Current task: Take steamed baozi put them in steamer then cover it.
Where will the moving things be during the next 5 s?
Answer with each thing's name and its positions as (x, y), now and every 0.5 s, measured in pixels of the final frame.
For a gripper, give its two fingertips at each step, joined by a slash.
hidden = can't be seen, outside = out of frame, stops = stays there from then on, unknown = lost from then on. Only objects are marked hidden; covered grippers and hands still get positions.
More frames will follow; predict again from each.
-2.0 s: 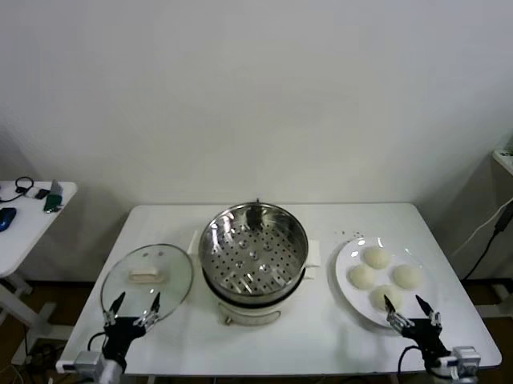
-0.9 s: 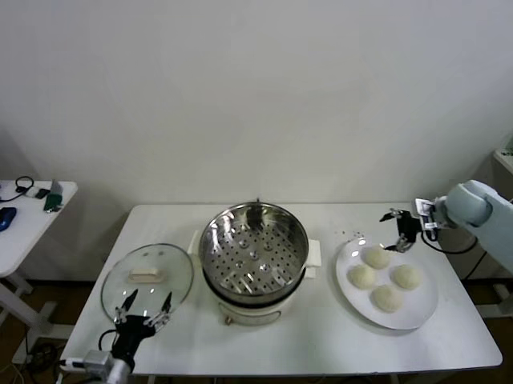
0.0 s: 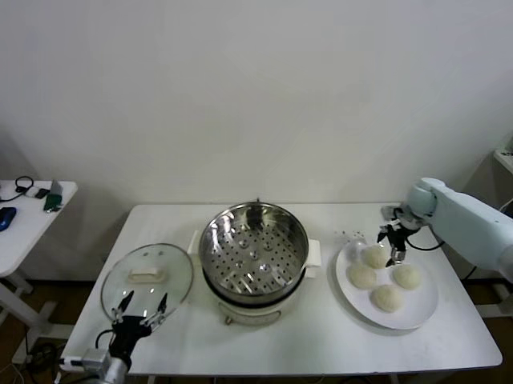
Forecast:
white baozi: (376, 257) (375, 256) (362, 223) (327, 225) (291, 226) (256, 228) stops
robot's right gripper: (378, 246)/(385, 271) (374, 250)/(379, 270) (356, 214)/(365, 234) (274, 184)/(296, 200) (242, 216)/(267, 222) (240, 226)/(265, 230) (241, 218)/(271, 226) (325, 199)/(350, 223) (368, 250)/(378, 279) (366, 261)/(371, 289) (361, 267)/(364, 291)

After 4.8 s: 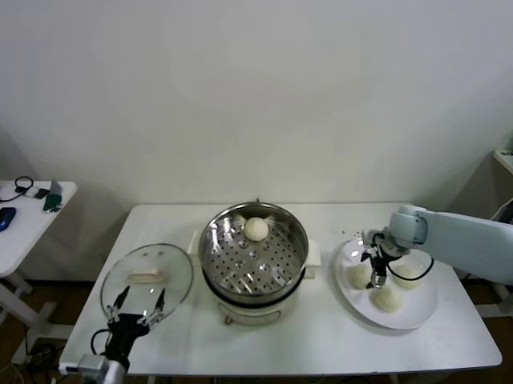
white baozi: (362, 276) (362, 273) (318, 233) (266, 201) (232, 232) (230, 242) (228, 252) stops
robot's left gripper: (130, 292)/(164, 294) (131, 292)/(165, 294) (126, 289)/(161, 292) (132, 282)/(167, 285) (133, 282)/(168, 286) (134, 282)/(169, 284) (134, 279)/(169, 282) (138, 279)/(173, 283) (140, 283)/(175, 287) stops
robot's right gripper: (362, 265)/(366, 292) (360, 267)/(363, 290) (340, 214)/(345, 237) (260, 191)/(265, 217) (229, 225)/(234, 251) (225, 239)/(230, 264) (253, 217)/(262, 246) (367, 236)/(378, 267) (388, 280)/(397, 313) (396, 287)/(403, 319) (390, 288)/(396, 318)

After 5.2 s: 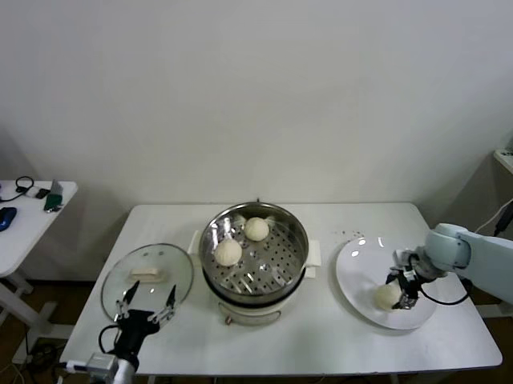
white baozi: (389, 296) (382, 282) (326, 206) (297, 234) (268, 262) (251, 278) stops
white baozi: (407, 276) (407, 276) (407, 276) (407, 276) (407, 276) (407, 276) (407, 276) (407, 276) (406, 276) (405, 275) (394, 250)
robot's left gripper: (140, 287)/(175, 290) (140, 287)/(175, 291) (140, 286)/(176, 290) (134, 283)/(171, 287) (126, 285)/(163, 289) (127, 285)/(164, 288) (131, 283)/(167, 287) (132, 288)/(168, 291) stops
robot's right gripper: (387, 288)/(393, 314) (380, 275)/(387, 299) (322, 198)/(339, 221) (255, 245)/(283, 258) (235, 273)/(264, 281) (236, 256)/(268, 267) (344, 211)/(369, 236) (400, 241)/(416, 269) (409, 260)/(422, 288) (405, 266)/(414, 291) (399, 258)/(407, 279)

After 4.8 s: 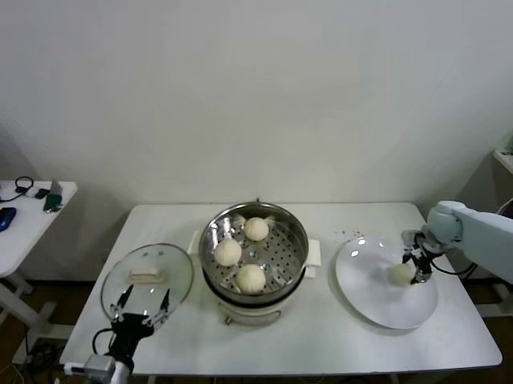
white baozi: (405, 274) (378, 213) (296, 210) (287, 226) (279, 241) (277, 250) stops
robot's left gripper: (133, 291)/(169, 295) (134, 288)/(169, 292) (136, 283)/(172, 288) (131, 283)/(167, 287) (129, 282)/(165, 286) (126, 274)/(163, 278) (126, 267)/(162, 272) (122, 254)/(159, 261) (103, 240)/(136, 254) (115, 260)/(133, 278) (123, 267)/(133, 286)
robot's right gripper: (404, 268)/(412, 289) (378, 211)/(385, 233) (299, 199)/(308, 223) (279, 234)/(288, 258) (274, 233)/(285, 262) (280, 192)/(284, 221) (338, 146)/(321, 169) (381, 161)/(354, 175) (410, 255)/(380, 261) (422, 292)/(389, 292) (427, 304)/(394, 301)

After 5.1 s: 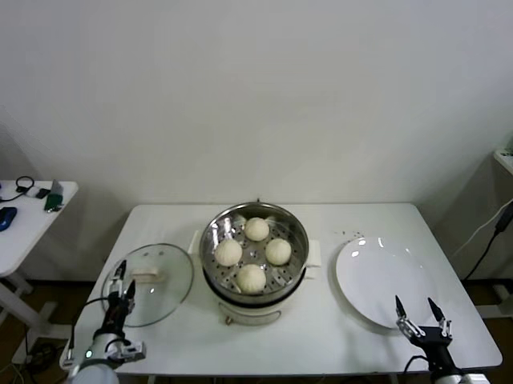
glass lid with cream handle: (147, 284) (147, 284) (147, 283) (147, 282) (135, 272) (133, 243) (171, 234) (214, 237) (252, 243) (257, 246) (255, 248)
robot's left gripper: (123, 266)/(133, 284) (128, 261)/(137, 280) (132, 259)/(138, 272) (136, 266)/(137, 268) (127, 262)/(128, 263) (110, 227)/(112, 229) (148, 211)/(149, 213) (197, 214)/(198, 216) (236, 220)/(237, 222) (246, 227)/(247, 229) (245, 227)/(246, 228)
robot's right gripper: (428, 306)/(394, 303) (428, 310)/(394, 306) (424, 310)/(390, 306) (421, 308)/(387, 304) (425, 308)/(391, 304) (441, 311)/(405, 305) (437, 309)/(401, 304) (427, 301)/(393, 297) (428, 299)/(393, 295) (433, 299)/(398, 294) (435, 299)/(400, 294)

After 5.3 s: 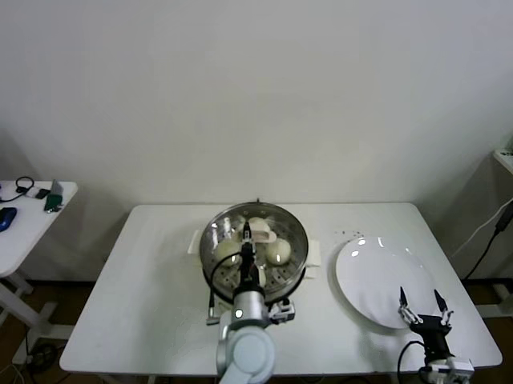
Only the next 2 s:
robot's left gripper: (244, 227)/(245, 229) (245, 223)/(246, 232) (233, 217)/(242, 238) (197, 228)/(224, 248) (129, 256)/(163, 263)
robot's right gripper: (435, 299)/(400, 294) (431, 297)/(396, 293) (426, 294)/(392, 290) (421, 286)/(387, 283) (415, 284)/(382, 281)

